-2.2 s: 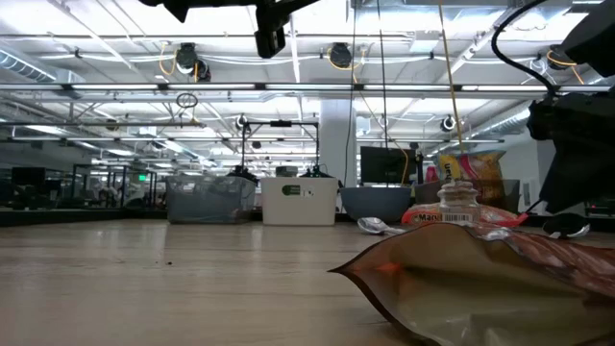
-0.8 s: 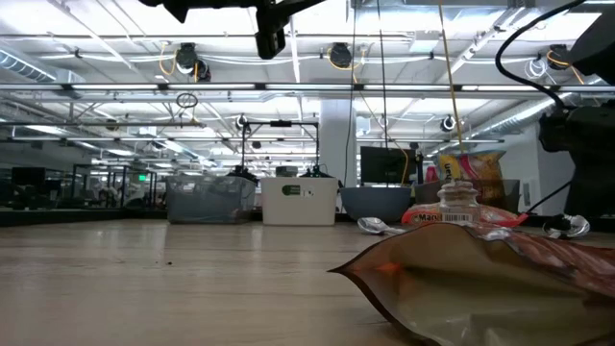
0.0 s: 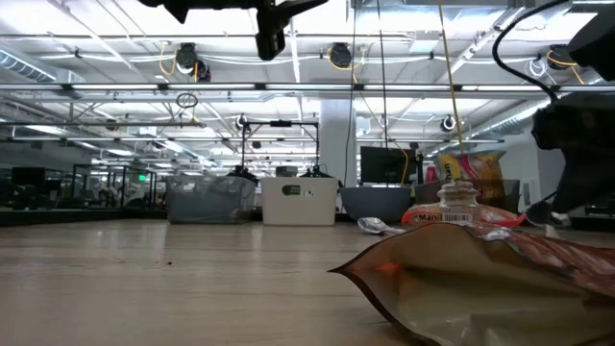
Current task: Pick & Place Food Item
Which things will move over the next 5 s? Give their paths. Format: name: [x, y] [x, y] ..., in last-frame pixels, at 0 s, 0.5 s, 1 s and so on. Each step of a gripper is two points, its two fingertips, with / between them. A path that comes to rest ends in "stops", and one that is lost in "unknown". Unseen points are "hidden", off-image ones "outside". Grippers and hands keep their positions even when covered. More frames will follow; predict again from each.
metal spoon with red handle: [545, 223] [486, 198] [454, 138] [410, 72] [364, 30] [335, 16] [313, 14] [293, 14] [290, 8] [275, 11] [228, 37]
robot's left gripper: outside outside [323, 3]/outside [323, 12]/outside [327, 29]/outside [326, 32]/outside [324, 40]/[327, 4] [326, 23]/[326, 20] [326, 16]/[326, 13] [327, 8]/[327, 6] [268, 32]/[268, 31]
robot's right gripper: [562, 220]/[562, 220] [510, 172]/[510, 172] [481, 126]/[481, 126] [432, 55]/[432, 55] [395, 34]/[395, 34] [369, 26]/[369, 26] [346, 20]/[346, 20] [342, 16]/[342, 16] [340, 2]/[340, 4] outside/[335, 11] outside/[335, 20]

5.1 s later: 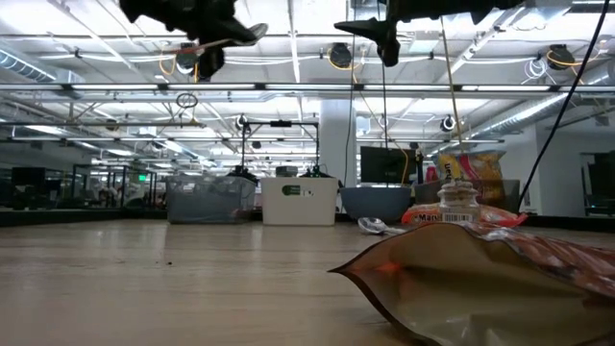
metal spoon with red handle: [219, 42] [192, 90] [210, 111] [211, 144] [211, 158] [210, 161] [212, 171] [213, 181] [214, 192] [216, 205] [216, 211]
robot's left gripper: [255, 39]/[255, 37] [223, 82]/[224, 81] [238, 100]/[238, 100] [244, 138]/[244, 138] [240, 156]/[240, 155] [239, 158]/[240, 157] [243, 169]/[244, 169] [243, 185]/[243, 185] [243, 193]/[244, 193] [243, 201]/[244, 201] [241, 203]/[245, 200]
robot's right gripper: outside/[335, 24] [333, 15]/[339, 41] [336, 32]/[344, 54] [343, 56]/[352, 75] [346, 63]/[355, 82] [346, 63]/[355, 82] [347, 65]/[356, 83] [350, 70]/[359, 87] [351, 72]/[360, 89] stops

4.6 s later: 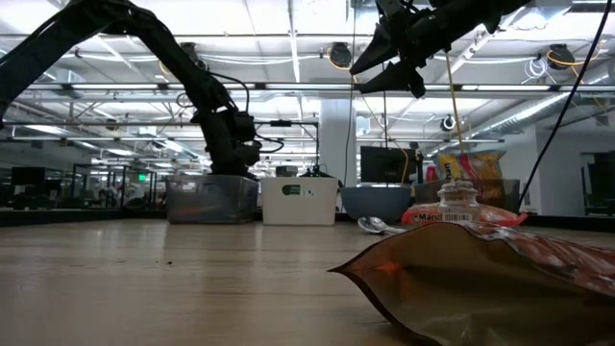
robot's left gripper: [242, 202]/[244, 201] [241, 203]/[246, 200] [230, 202]/[239, 197] [228, 165]/[237, 161] [232, 94]/[241, 88] [239, 34]/[247, 25] outside outside outside outside outside
robot's right gripper: [352, 74]/[361, 91] [352, 74]/[361, 91] [352, 74]/[361, 91] [352, 74]/[361, 91] [348, 67]/[357, 84] [345, 61]/[355, 80] [344, 59]/[354, 78] [336, 32]/[344, 55] outside/[342, 26] outside/[355, 0] outside

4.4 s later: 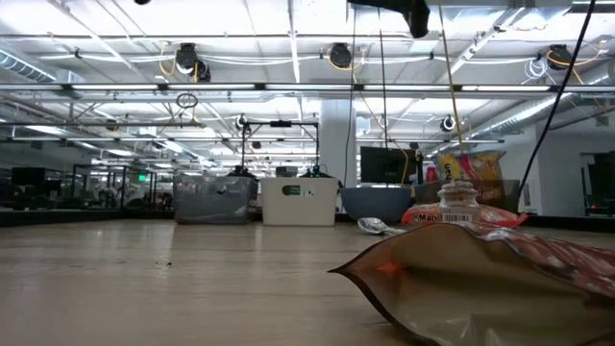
robot's right gripper: outside outside outside/[514, 18] [518, 80]/[513, 109] [508, 159]/[503, 165] [497, 171]/[493, 178] [503, 195]/[495, 209] [474, 193]/[472, 204] [462, 206]/[461, 214] [456, 228]/[459, 232] [457, 230]/[460, 232]

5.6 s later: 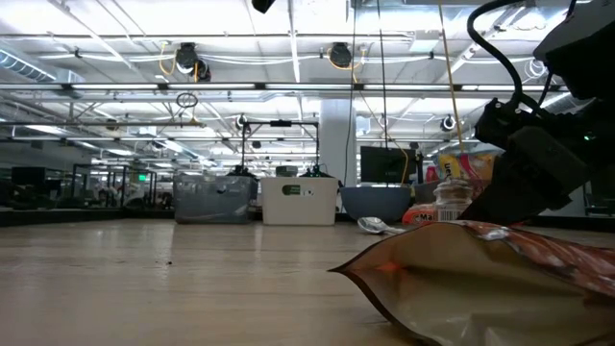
small glass jar: [454, 208] [454, 208] [449, 201] [443, 193] [445, 195] [440, 196] [429, 204] [435, 211] [429, 211] [427, 211] [419, 212]
robot's left gripper: outside outside outside outside outside outside [337, 1]/outside [337, 0]/outside outside outside [333, 5]/outside
robot's right gripper: [456, 228]/[459, 231] [456, 228]/[459, 231] [447, 217]/[450, 221] [444, 208]/[445, 215] [447, 214]/[448, 219] [443, 209]/[445, 215] [453, 224]/[454, 227] [459, 231]/[459, 234] [454, 230]/[458, 242] [465, 248]/[465, 247] [441, 231]/[446, 231]

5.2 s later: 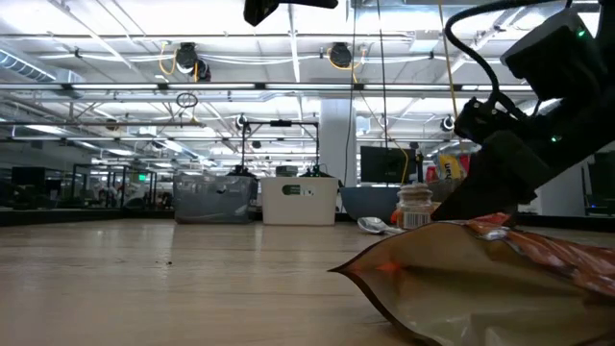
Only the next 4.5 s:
small glass jar: [415, 212] [415, 212] [413, 212] [407, 212] [407, 212] [411, 194] [410, 87] [401, 9] [431, 14] [462, 21]
robot's left gripper: [333, 5]/outside [333, 5]/outside [333, 5]/outside [333, 6]/outside [330, 9]/outside [332, 19]/outside [335, 21]/outside [346, 20]/outside [374, 3]/outside outside
robot's right gripper: [432, 221]/[436, 222] [424, 210]/[429, 213] [412, 205]/[419, 210] [403, 226]/[411, 230] [400, 232]/[406, 235] [401, 209]/[403, 219] [399, 92]/[396, 116] [394, 7]/[388, 32] [428, 0]/[414, 33] [473, 11]/[454, 48]

